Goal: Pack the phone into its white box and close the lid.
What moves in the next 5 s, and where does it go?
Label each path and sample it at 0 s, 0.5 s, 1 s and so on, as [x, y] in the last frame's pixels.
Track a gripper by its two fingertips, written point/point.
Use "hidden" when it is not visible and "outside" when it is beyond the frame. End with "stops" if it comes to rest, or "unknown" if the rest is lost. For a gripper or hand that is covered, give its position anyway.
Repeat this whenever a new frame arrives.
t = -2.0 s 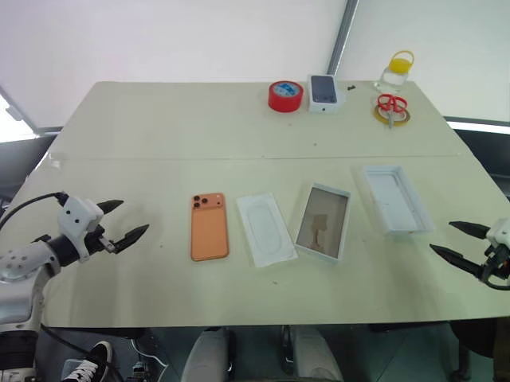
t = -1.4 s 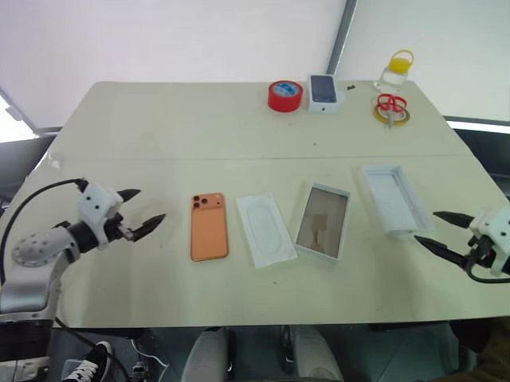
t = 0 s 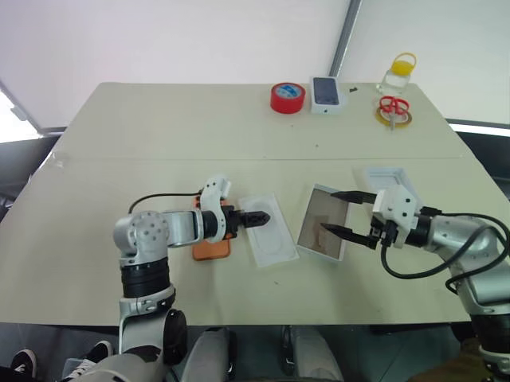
white moulded insert tray: [268, 230] [271, 230] [276, 233] [257, 216] [260, 197] [284, 195] [297, 210] stops
white box base with brown interior: [324, 223] [328, 224] [328, 224] [327, 223] [308, 214] [300, 213] stops
left gripper: [270, 216]/[265, 220] [272, 215]/[266, 220] [261, 224]/[260, 225] [246, 203]/[245, 205] [246, 189]/[245, 190] [269, 187]/[267, 189] [283, 201]/[281, 202] [293, 198]/[289, 200] [293, 192]/[288, 196] [229, 179]/[238, 188] [178, 172]/[198, 184]
right gripper: [330, 194]/[320, 224] [331, 193]/[320, 221] [331, 192]/[320, 220] [319, 239]/[316, 256] [308, 244]/[307, 248] [308, 227]/[302, 257] [359, 208]/[350, 235] [355, 205]/[345, 232] [344, 203]/[334, 228] [314, 203]/[309, 215] [292, 205]/[292, 206]

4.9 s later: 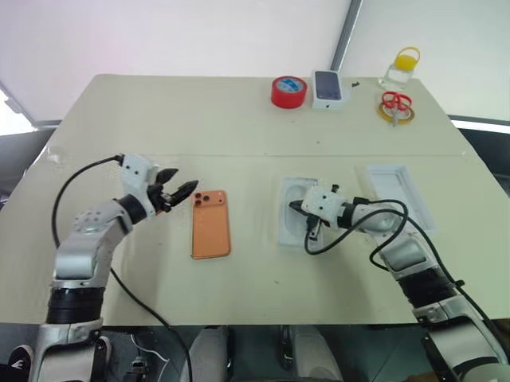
orange phone: [210, 225] [207, 225] [206, 225] [208, 227] [211, 224] [212, 224] [214, 219] [213, 210] [212, 200] [221, 186] [244, 182]
white moulded insert tray: [300, 211] [297, 211] [295, 211] [296, 213] [296, 213] [296, 213] [296, 212] [295, 212] [294, 211] [287, 211] [274, 210]
white box base with brown interior: [300, 213] [297, 213] [295, 213] [296, 214] [296, 214] [296, 214] [296, 214] [295, 214] [294, 213] [287, 213] [274, 211]
left gripper: [178, 169]/[198, 181] [175, 202]/[191, 211] [190, 217]/[188, 220] [201, 218]/[195, 224] [224, 217]/[214, 222] [221, 221]/[217, 224] [220, 220]/[217, 222] [219, 211]/[216, 213] [219, 202]/[216, 205] [228, 188]/[225, 190] [250, 184]/[248, 186]
right gripper: [289, 204]/[288, 205] [289, 206]/[288, 208] [237, 214]/[236, 216] [232, 214]/[231, 216] [231, 214]/[230, 216] [231, 209]/[230, 215] [233, 194]/[232, 214] [256, 213]/[254, 227] [279, 233]/[277, 240] [288, 240]/[286, 247] [288, 221]/[285, 245]

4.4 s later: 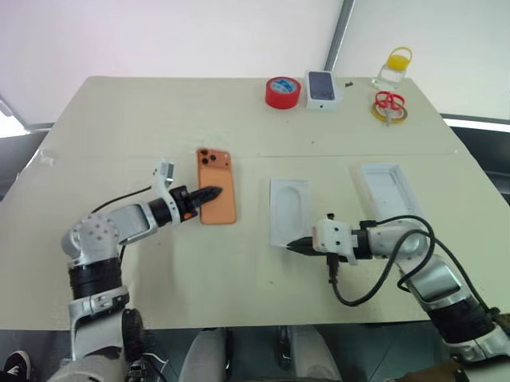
orange phone: [217, 186] [239, 183] [259, 190] [269, 204] [269, 208] [273, 209] [285, 211] [308, 213] [322, 216] [337, 219] [339, 220]
white moulded insert tray: [290, 212] [277, 210] [269, 209] [270, 209] [269, 209] [273, 210] [285, 211] [308, 213] [322, 216] [337, 219] [339, 220]
white box base with brown interior: [290, 213] [277, 212] [269, 211] [270, 211] [269, 211] [273, 211] [286, 212] [308, 215] [323, 218] [338, 221] [340, 221]
white box lid with orange phone picture: [394, 197] [396, 199] [397, 200] [399, 200] [398, 200] [399, 200] [405, 202] [415, 206] [412, 204] [408, 203] [406, 202]
left gripper: [223, 189]/[221, 191] [246, 185]/[243, 187] [265, 192]/[263, 194] [277, 199]/[271, 203] [275, 202]/[269, 205] [269, 208]/[266, 210] [271, 208]/[270, 210] [284, 209]/[285, 212] [297, 207]/[299, 209] [311, 204]/[313, 207] [275, 191]/[282, 210]
right gripper: [288, 244]/[286, 247] [288, 225]/[285, 246] [300, 212]/[295, 241] [311, 209]/[306, 236] [308, 208]/[303, 235] [305, 209]/[301, 232] [311, 210]/[309, 221] [329, 211]/[329, 214] [344, 212]/[344, 215] [358, 214]/[358, 216] [369, 207]/[369, 215]

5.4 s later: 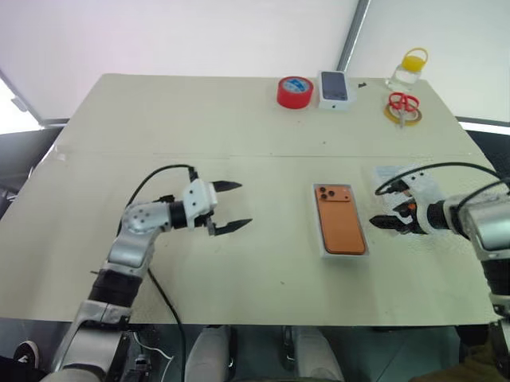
white box lid with orange phone picture: [407, 202] [405, 201] [398, 196] [345, 156] [300, 162] [286, 205] [297, 209] [322, 212] [331, 216] [335, 216] [336, 217]
left gripper: [242, 185]/[253, 219] [237, 191]/[247, 229] [234, 190]/[245, 228] [237, 190]/[244, 210] [248, 198]/[251, 203] [263, 207]/[264, 209] [286, 203]/[287, 204] [294, 204]/[295, 206] [291, 206]/[292, 208] [308, 207]/[310, 209] [314, 201]/[316, 203]
right gripper: [369, 220]/[375, 223] [369, 212]/[374, 214] [371, 202]/[374, 207] [329, 166]/[333, 173] [292, 175]/[297, 180] [281, 213]/[287, 218] [300, 208]/[306, 212] [347, 190]/[350, 193] [355, 186]/[356, 189] [354, 200]/[355, 203] [349, 201]/[349, 204]

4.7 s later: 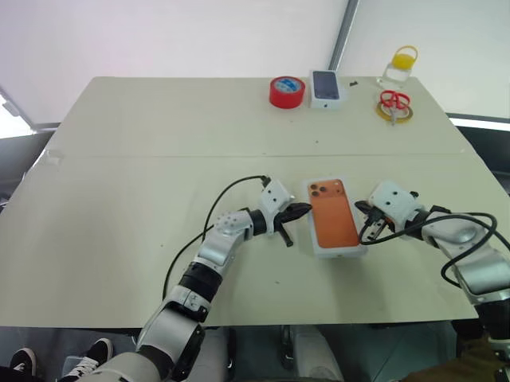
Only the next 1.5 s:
left gripper: [311, 205]/[312, 207] [316, 197]/[318, 200] [308, 205]/[309, 207] [323, 201]/[325, 203]
right gripper: [355, 203]/[355, 205] [345, 200]/[345, 203] [354, 201]/[355, 203] [346, 214]/[347, 216]

